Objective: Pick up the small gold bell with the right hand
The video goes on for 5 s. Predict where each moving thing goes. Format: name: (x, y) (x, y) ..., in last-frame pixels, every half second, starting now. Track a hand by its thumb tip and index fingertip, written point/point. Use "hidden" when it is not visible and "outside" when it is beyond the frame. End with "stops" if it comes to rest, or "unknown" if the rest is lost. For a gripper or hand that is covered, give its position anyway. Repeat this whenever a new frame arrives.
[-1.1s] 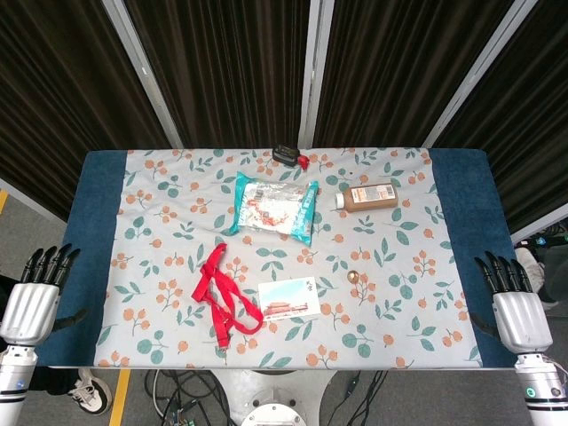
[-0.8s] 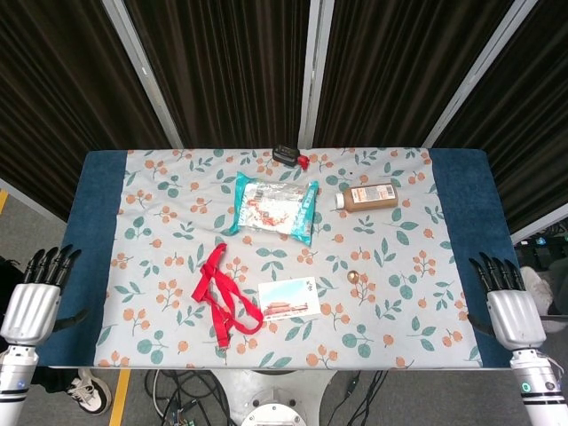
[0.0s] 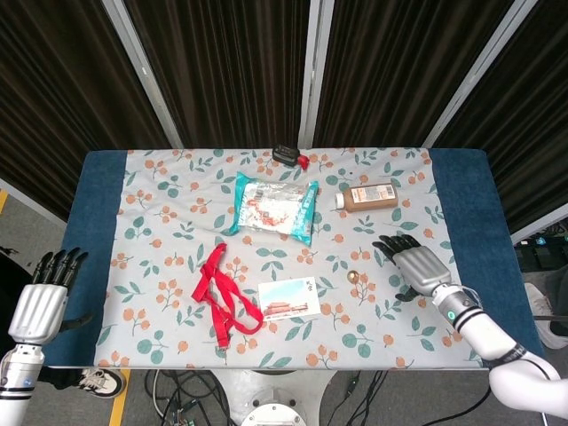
small gold bell: (353, 277) (353, 277) (353, 277) (353, 277) (353, 277) (353, 277) (353, 277) (353, 278) (353, 277) (352, 274) (364, 247)
left robot hand: (92, 316)/(87, 253) (90, 318)/(84, 255) (88, 319)/(83, 256) (88, 319)/(82, 258) stops
right robot hand: (396, 296)/(373, 243) (373, 290)/(347, 243) (367, 288)/(347, 254) (359, 285)/(345, 262) (357, 283)/(348, 267) (356, 280)/(350, 270) (355, 278)/(351, 272) (355, 277)/(352, 272) (356, 275)/(352, 272) (356, 272)/(352, 269) (369, 246)/(367, 242)

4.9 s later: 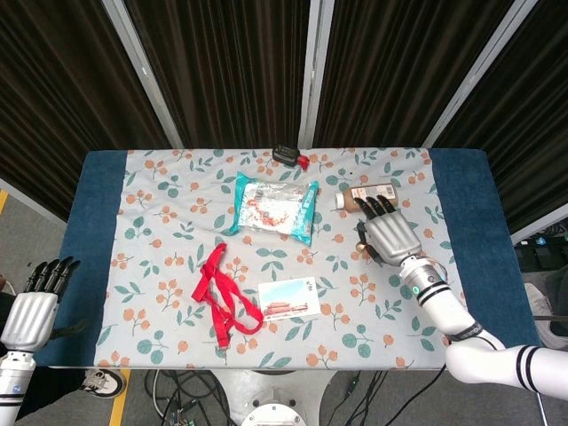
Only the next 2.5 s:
small gold bell: (361, 248) (375, 242) (371, 237) (378, 238) (382, 264) (382, 272)
right robot hand: (367, 247)/(364, 243) (381, 242)/(378, 239) (377, 238)/(375, 233) (384, 238)/(381, 234) (388, 263)/(384, 260) (387, 272)/(382, 268)

